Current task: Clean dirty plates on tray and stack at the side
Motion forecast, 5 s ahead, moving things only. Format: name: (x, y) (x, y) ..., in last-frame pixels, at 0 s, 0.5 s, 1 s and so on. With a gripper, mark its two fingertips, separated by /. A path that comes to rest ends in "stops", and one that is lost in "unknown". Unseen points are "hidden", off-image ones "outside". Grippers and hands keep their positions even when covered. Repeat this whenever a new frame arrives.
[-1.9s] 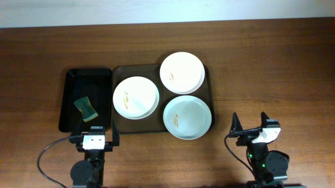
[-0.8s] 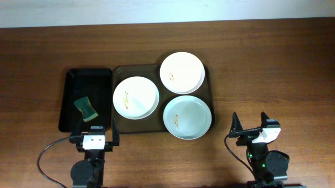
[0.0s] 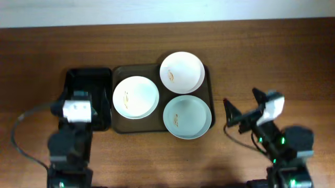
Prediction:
green and yellow sponge: (86, 109) (86, 109) (86, 109) (86, 109) (86, 109) (90, 108) (105, 101) (118, 97) (131, 95) (133, 91) (127, 80)
cream white plate: (136, 98) (136, 98) (136, 98) (135, 98) (134, 98) (134, 98) (133, 99) (135, 99) (141, 95) (140, 94) (146, 89)
robot's left gripper: (68, 93)/(102, 93) (103, 64)/(129, 68) (60, 84)/(82, 71) (62, 88)/(84, 76) (80, 109)/(92, 102) (82, 109)/(87, 105) (86, 95)/(86, 95) (119, 94)/(119, 94) (132, 90)/(132, 90) (129, 82)/(129, 82) (136, 90)/(136, 90)
robot's right gripper: (225, 99)/(252, 89) (212, 54)/(234, 52) (153, 96)/(167, 94) (152, 95)/(160, 94) (155, 95)/(155, 95) (155, 95)/(155, 95) (155, 95)/(155, 95) (157, 97)/(157, 97) (164, 94)/(164, 94) stops

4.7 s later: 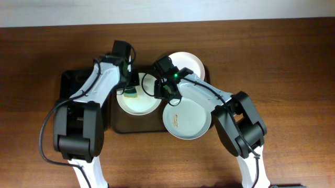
green and yellow sponge: (131, 89) (125, 74) (120, 63) (119, 64) (120, 66) (122, 66) (124, 67) (122, 71) (122, 71) (132, 86) (139, 100)
cream white plate: (139, 94) (151, 86) (159, 78) (182, 67) (227, 66) (244, 74) (259, 81) stops
pale blue plate: (187, 118) (188, 118) (189, 118) (189, 118) (188, 118) (185, 120) (176, 119) (141, 107) (139, 109) (142, 103) (144, 98)
robot's left gripper: (131, 83)/(131, 83) (133, 65)/(133, 65) (119, 59)/(119, 59) (119, 59)/(119, 59) (121, 61)/(121, 61) (125, 62)/(125, 62) (124, 62)/(124, 62) (123, 68)/(123, 68) (122, 68)/(122, 68) (131, 96)/(131, 96) (135, 90)/(135, 90)
robot's right gripper: (161, 94)/(161, 94) (160, 95)/(160, 95) (185, 76)/(185, 76) (174, 76)/(174, 76) (280, 90)/(280, 90) (220, 104)/(231, 107) (206, 123)/(206, 123) (163, 107)/(164, 107) (158, 104)/(163, 104) (165, 103)/(165, 103) (166, 102)/(166, 102)

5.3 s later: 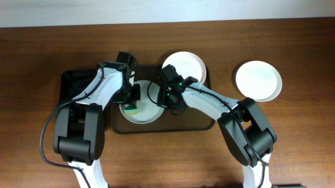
green and yellow sponge: (131, 105) (118, 85) (119, 73) (120, 73) (120, 73) (121, 73) (121, 72) (125, 73) (131, 84) (134, 91) (136, 97)
pale blue plate: (142, 102) (142, 100) (156, 91) (181, 77) (261, 69) (259, 80) stops
pale pink plate: (184, 73) (184, 73) (184, 73) (184, 73) (184, 73) (184, 73) (184, 73) (160, 97) (159, 90) (154, 91) (149, 93)
robot's left gripper: (131, 101)/(131, 101) (117, 81)/(117, 81) (118, 67)/(118, 67) (119, 67)/(119, 67) (119, 67)/(119, 67) (121, 66)/(121, 66) (121, 65)/(121, 65) (124, 67)/(124, 67) (127, 69)/(127, 69) (144, 82)/(144, 82) (139, 93)/(139, 93)
robot's right gripper: (164, 104)/(164, 104) (164, 103)/(164, 103) (180, 93)/(180, 93) (190, 81)/(190, 81) (287, 78)/(287, 78) (218, 59)/(234, 63) (203, 76)/(206, 76) (180, 97)/(184, 97) (181, 93)/(181, 93) (174, 92)/(174, 92) (169, 93)/(169, 93)

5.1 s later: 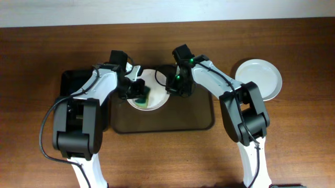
green and yellow sponge: (142, 97) (136, 88) (132, 85) (127, 81) (123, 78) (122, 75) (126, 78) (122, 77) (105, 78) (87, 99) (87, 97)
pale pink plate: (148, 90) (147, 86) (146, 88) (144, 90) (146, 91) (196, 83) (199, 68) (268, 70) (259, 80) stops
robot's left gripper: (145, 94)/(145, 94) (132, 82)/(132, 82) (134, 81)/(134, 81) (146, 92)/(146, 92) (118, 71)/(118, 71) (121, 69)/(121, 69) (124, 72)/(124, 72) (126, 73)/(126, 73) (101, 72)/(101, 72) (74, 101)/(97, 90) (72, 82)/(97, 70)
robot's right gripper: (168, 93)/(168, 93) (167, 93)/(167, 93) (167, 93)/(167, 93) (164, 95)/(164, 95) (164, 95)/(164, 95) (220, 77)/(220, 77) (213, 75)/(213, 75) (292, 79)/(293, 79) (257, 65)/(273, 73) (252, 67)/(269, 75) (273, 91)/(309, 99)

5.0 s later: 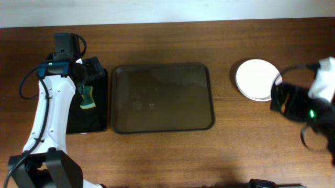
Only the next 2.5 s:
robot's left gripper: (72, 82)/(97, 71) (72, 82)/(97, 70) (73, 82)/(97, 70) (69, 77)/(95, 66) (80, 121)/(109, 118) (80, 120)/(110, 119)
robot's right gripper: (272, 85)/(306, 92) (262, 98)/(296, 101) (232, 114)/(258, 111) stops

